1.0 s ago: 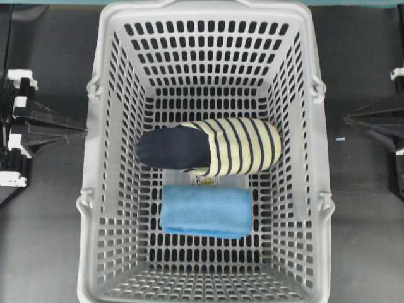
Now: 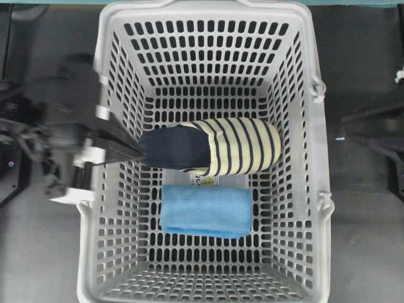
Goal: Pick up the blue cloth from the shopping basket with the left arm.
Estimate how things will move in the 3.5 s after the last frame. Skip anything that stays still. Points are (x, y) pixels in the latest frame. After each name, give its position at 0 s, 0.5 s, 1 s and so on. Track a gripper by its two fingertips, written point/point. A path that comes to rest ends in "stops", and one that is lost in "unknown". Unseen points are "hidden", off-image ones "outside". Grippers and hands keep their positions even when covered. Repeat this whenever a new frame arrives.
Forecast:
folded blue cloth: (206, 211) (206, 211) (206, 211) (206, 212) (204, 212) (199, 206) (193, 198) (191, 196)
robot's left gripper: (161, 150)/(160, 155) (209, 155)/(206, 189) (229, 182)/(228, 231) (224, 190)/(222, 235) (222, 205)/(221, 223) (232, 204)/(231, 216) (218, 186)/(218, 200) (214, 185)/(213, 199)
robot's right gripper: (362, 155)/(359, 123) (364, 168)/(358, 113) (369, 168)/(363, 114) (371, 169)/(365, 115) (373, 169)/(367, 116) (372, 170)/(366, 118) (375, 170)/(368, 117) (376, 169)/(369, 117)

